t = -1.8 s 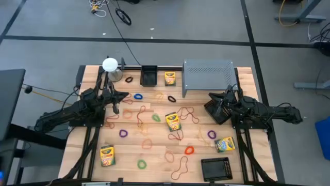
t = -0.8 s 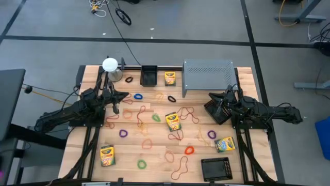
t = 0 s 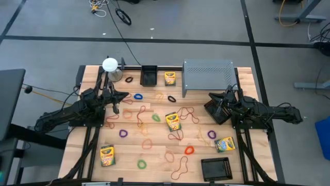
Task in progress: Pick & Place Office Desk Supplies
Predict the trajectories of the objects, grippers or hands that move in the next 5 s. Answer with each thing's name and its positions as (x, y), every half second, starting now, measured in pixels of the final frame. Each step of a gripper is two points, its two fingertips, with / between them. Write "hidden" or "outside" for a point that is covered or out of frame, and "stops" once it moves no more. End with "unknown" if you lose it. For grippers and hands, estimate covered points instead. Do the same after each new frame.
robot's right gripper: (208, 94)/(209, 93) (208, 94)/(209, 93) (208, 94)/(209, 93) (208, 94)/(209, 93) (209, 94)/(209, 93) (212, 94)/(212, 92) (202, 96)/(202, 95) (199, 111)/(199, 111) (209, 122)/(210, 120) (221, 129)/(221, 123) (223, 126)/(223, 121)

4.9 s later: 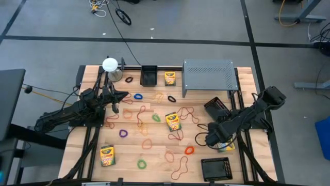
black perforated plastic basket: (218, 111) (220, 112) (219, 114) (217, 113) (215, 114) (209, 116) (202, 118) (199, 114) (205, 96) (219, 80) (228, 74)
robot's right gripper: (224, 125)/(223, 120) (220, 124)/(220, 124) (209, 124)/(209, 122) (211, 126)/(213, 120) (213, 124)/(215, 119) (214, 124)/(214, 123) (208, 125)/(209, 125) (205, 116)/(205, 116) (212, 98)/(212, 98) (220, 81)/(220, 81) (232, 80)/(232, 80)

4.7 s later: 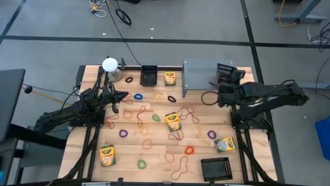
robot's right gripper: (228, 80)/(228, 80) (233, 80)/(233, 80) (231, 79)/(231, 79) (231, 78)/(231, 77) (229, 75)/(230, 74) (217, 73)/(217, 73) (207, 66)/(207, 65) (215, 65)/(215, 65) stops

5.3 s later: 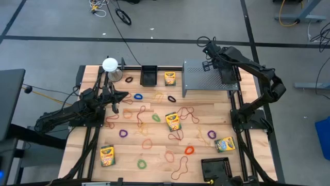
robot's left gripper: (129, 93)/(129, 93) (129, 93)/(129, 93) (129, 93)/(129, 93) (129, 93)/(129, 93) (128, 91)/(128, 92) (132, 97)/(132, 97) (139, 95)/(139, 95) (146, 92)/(147, 94) (152, 94)/(153, 98) (149, 87)/(150, 93) (149, 85)/(150, 91)
robot's right gripper: (217, 64)/(217, 64) (218, 63)/(218, 63) (214, 63)/(215, 63) (186, 101)/(186, 101) (185, 114)/(185, 114) (185, 112)/(185, 112) stops

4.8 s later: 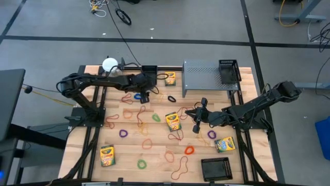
black perforated plastic basket: (149, 76) (150, 76) (150, 76) (150, 76) (150, 76) (150, 76) (149, 76) (149, 77) (151, 82) (161, 107) (170, 111)
robot's left gripper: (148, 86)/(149, 93) (150, 85)/(151, 89) (150, 86)/(151, 90) (150, 85)/(151, 91) (149, 82)/(150, 88) (149, 82)/(149, 86) (149, 83)/(149, 86) (148, 85)/(149, 87) (151, 89)/(151, 90) (158, 116)/(158, 117) (169, 120)/(169, 120)

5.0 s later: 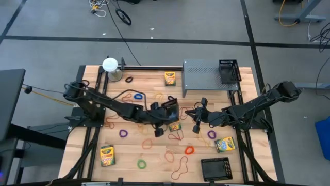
robot's left gripper: (169, 120)/(169, 120) (172, 124)/(172, 125) (172, 124)/(172, 128) (170, 121)/(170, 125) (157, 122)/(157, 124) (151, 120)/(151, 123) stops
robot's right gripper: (185, 113)/(185, 111) (185, 113)/(185, 111) (185, 113)/(185, 111) (185, 113)/(185, 111) (185, 112)/(185, 111) (185, 112)/(185, 111) (184, 112)/(184, 111) (180, 117)/(180, 117) (171, 128)/(172, 124) (172, 128)/(172, 124) (172, 127)/(173, 126)

